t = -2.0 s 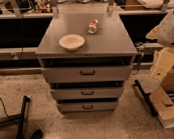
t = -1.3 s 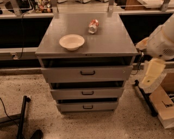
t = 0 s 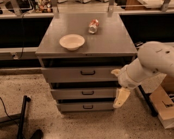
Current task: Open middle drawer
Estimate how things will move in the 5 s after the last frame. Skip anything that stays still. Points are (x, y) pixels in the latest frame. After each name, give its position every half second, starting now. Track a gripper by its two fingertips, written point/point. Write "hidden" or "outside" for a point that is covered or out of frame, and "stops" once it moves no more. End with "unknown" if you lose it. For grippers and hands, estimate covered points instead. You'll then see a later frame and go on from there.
robot gripper: (111, 72)/(115, 107) (112, 71)/(114, 106) (108, 77)/(108, 109) (105, 79)/(105, 109) (103, 81)/(102, 110) (101, 84)/(101, 111) (100, 86)/(101, 111) (101, 86)/(101, 110) (103, 84)/(102, 107) (103, 84)/(101, 105) (103, 86)/(101, 102)

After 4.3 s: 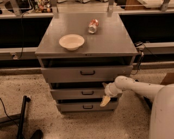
gray middle drawer: (87, 91) (87, 91) (87, 93) (88, 96) (88, 97) (88, 97) (88, 97) (88, 98) (88, 99) (88, 101) (88, 102)
robot gripper: (103, 84)/(101, 106) (103, 85)/(101, 103) (103, 89)/(102, 103) (103, 93)/(103, 104) (104, 93)/(104, 108) (105, 93)/(105, 112) (104, 94)/(105, 113) (104, 96)/(105, 113) (105, 101)/(106, 110) (106, 106)/(108, 110) (105, 102)/(109, 114)

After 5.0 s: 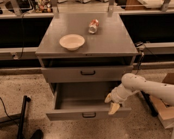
gray middle drawer: (88, 102) (88, 102) (88, 102) (88, 102) (88, 102) (88, 102) (88, 103) (89, 104) stops
robot gripper: (105, 102)/(109, 114) (103, 97)/(105, 106) (103, 97)/(104, 103) (103, 99)/(104, 103) (104, 101)/(105, 103) (104, 104)/(105, 106) (106, 107)/(107, 108) (107, 109)/(108, 111) (107, 110)/(108, 112) (107, 110)/(109, 112) (108, 110)/(110, 112)

